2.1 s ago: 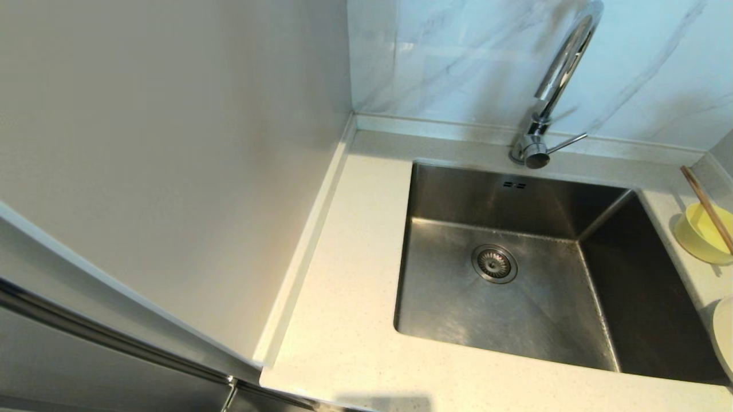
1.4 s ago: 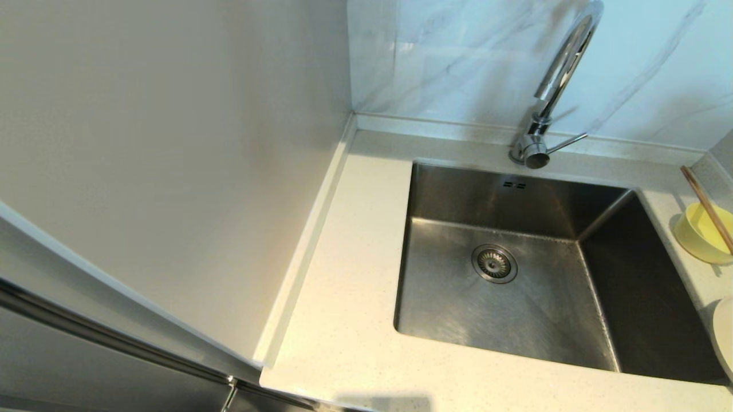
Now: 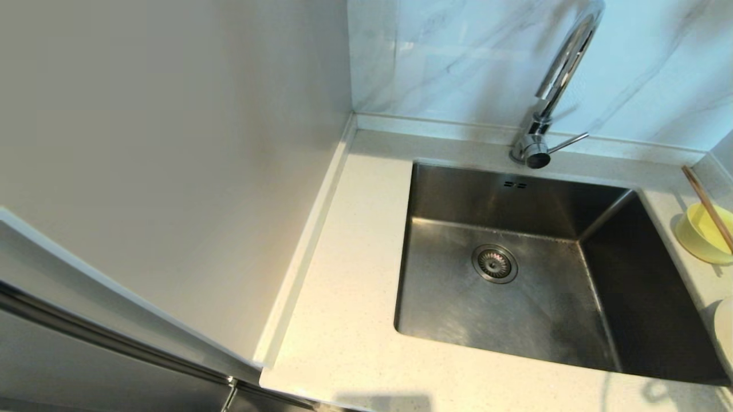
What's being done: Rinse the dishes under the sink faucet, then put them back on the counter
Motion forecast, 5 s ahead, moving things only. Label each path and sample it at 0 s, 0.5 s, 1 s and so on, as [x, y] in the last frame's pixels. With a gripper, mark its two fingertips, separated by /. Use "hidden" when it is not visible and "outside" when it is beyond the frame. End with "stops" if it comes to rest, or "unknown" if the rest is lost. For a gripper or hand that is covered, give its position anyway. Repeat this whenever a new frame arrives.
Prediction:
robot's right gripper: outside [699, 91]/[700, 91] [649, 70]/[651, 70] [618, 83]/[620, 83] [598, 111]/[599, 111] [591, 125]/[592, 125] [585, 133]/[586, 133] [587, 150]/[589, 150] [627, 133]/[629, 133] [729, 124]/[731, 124] outside

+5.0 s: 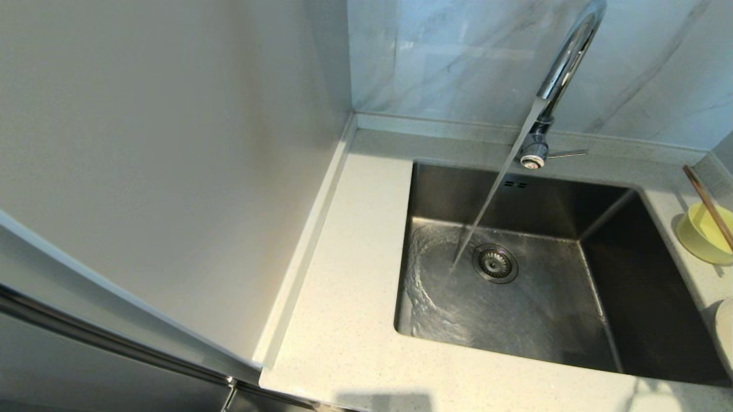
white plate: [726, 334] [726, 334] [726, 334] [726, 334] [726, 334] [728, 336] [723, 340] [691, 336] [628, 316] [572, 277] [516, 238]
robot's right gripper: outside outside [699, 339]/outside [685, 339]/outside [696, 347]/outside [720, 359]/[723, 359] [700, 366]/[702, 367] [667, 350]/[668, 350] [602, 309]/[603, 308] [529, 276]/[530, 275] [467, 231]/[469, 230]

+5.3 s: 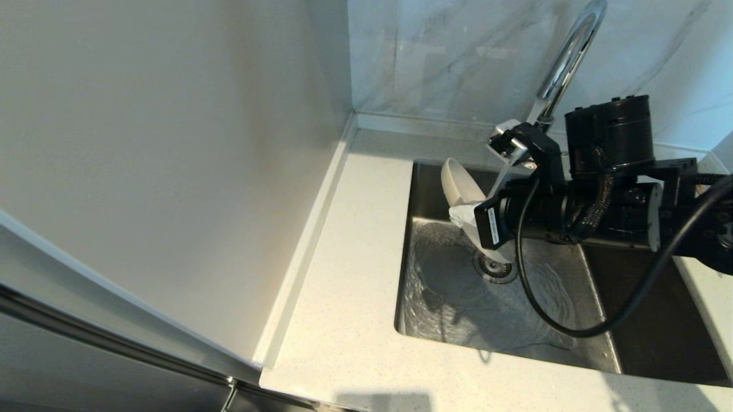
white plate: [479, 212] [485, 217] [491, 222] [499, 220] [529, 216] [570, 231] [640, 242] [714, 252] [730, 319] [729, 344] [726, 348]
robot's right gripper: [455, 213]/[457, 213] [463, 208]/[464, 208] [489, 218]/[490, 218] [499, 179]/[500, 181] [526, 170]/[527, 171] [566, 209]/[567, 210] [610, 246]/[612, 246] outside outside [728, 397]/[731, 396] [719, 384]/[721, 384]

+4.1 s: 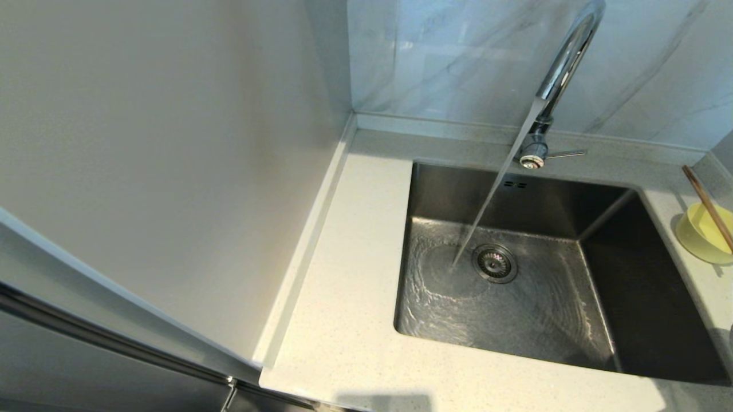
white plate: [731, 341] [728, 345] [725, 349] [724, 351] stops
robot's right gripper: outside [721, 394]/[724, 394] [718, 378]/[721, 378] [716, 369]/[719, 369] [709, 364]/outside [701, 349]/outside [690, 260]/outside [679, 209]/outside [679, 201]/outside [695, 204]/outside [692, 211]/outside

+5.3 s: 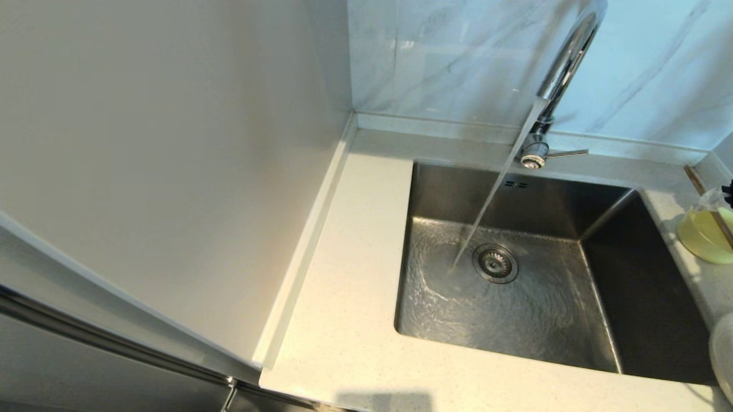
wooden chopsticks: [711, 214] [713, 214] [717, 214] [723, 215] [726, 191] [713, 217] [681, 246] [644, 248] [609, 230] [585, 219] [579, 213]
robot's right gripper: [695, 213]/outside [695, 217]/outside [708, 222]/outside [718, 231]/[723, 233] [732, 220]/outside outside [690, 270]/[692, 270] [631, 246]/[632, 247] [600, 240]/[601, 241] [580, 228]/[580, 228] [572, 219]/[572, 220]

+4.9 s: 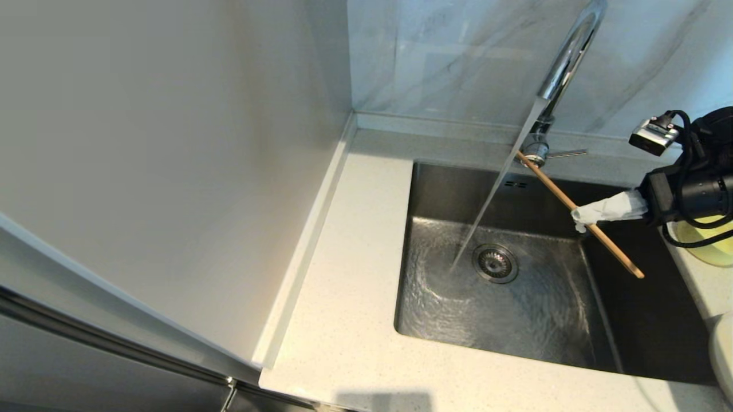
wooden chopsticks: [581, 215] [575, 208] [574, 204] [574, 201] [588, 222] [632, 244] [663, 252] [698, 238] hidden hidden hidden
robot's right gripper: [574, 221]/[574, 222] [570, 216]/[570, 217] [569, 213]/[570, 214] [570, 210]/[570, 211] [577, 224]/[578, 225] [644, 240]/[648, 238] [653, 289]/[657, 286] [719, 272]/[726, 271] outside outside outside

